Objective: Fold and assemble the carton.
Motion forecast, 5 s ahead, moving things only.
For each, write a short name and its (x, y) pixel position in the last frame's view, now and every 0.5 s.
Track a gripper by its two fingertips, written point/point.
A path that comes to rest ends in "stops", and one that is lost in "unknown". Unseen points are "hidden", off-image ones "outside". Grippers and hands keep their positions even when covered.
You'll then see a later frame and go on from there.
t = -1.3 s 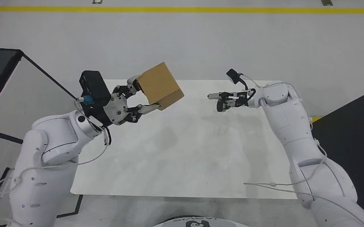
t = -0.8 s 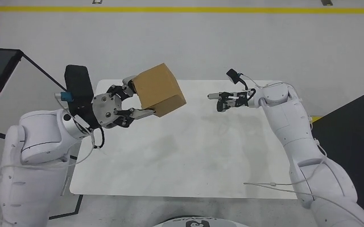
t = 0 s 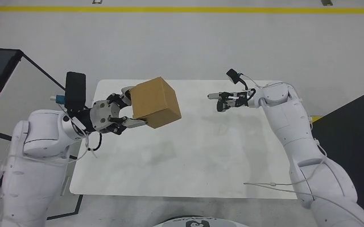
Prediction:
brown cardboard carton: (155, 103) (161, 105) (166, 111) (172, 121) (176, 128) (178, 130) (180, 133) (182, 135) (183, 137) (185, 138) (186, 140)
robot's left gripper: (144, 92)/(148, 118) (151, 95)/(154, 120) (159, 107)/(162, 131) (165, 113)/(169, 136) (172, 122)/(175, 142) (170, 118)/(173, 137) (173, 125)/(176, 142) (174, 126)/(177, 143) (176, 128)/(179, 143) (177, 130)/(180, 145) (180, 132)/(182, 148)

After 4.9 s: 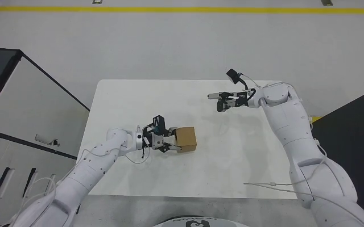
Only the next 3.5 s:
robot's left gripper: (179, 131)/(182, 147) (180, 133)/(181, 149) (181, 133)/(182, 149) (180, 130)/(183, 152) (169, 121)/(173, 151) (157, 120)/(161, 153) (153, 122)/(157, 156) (153, 122)/(157, 156)

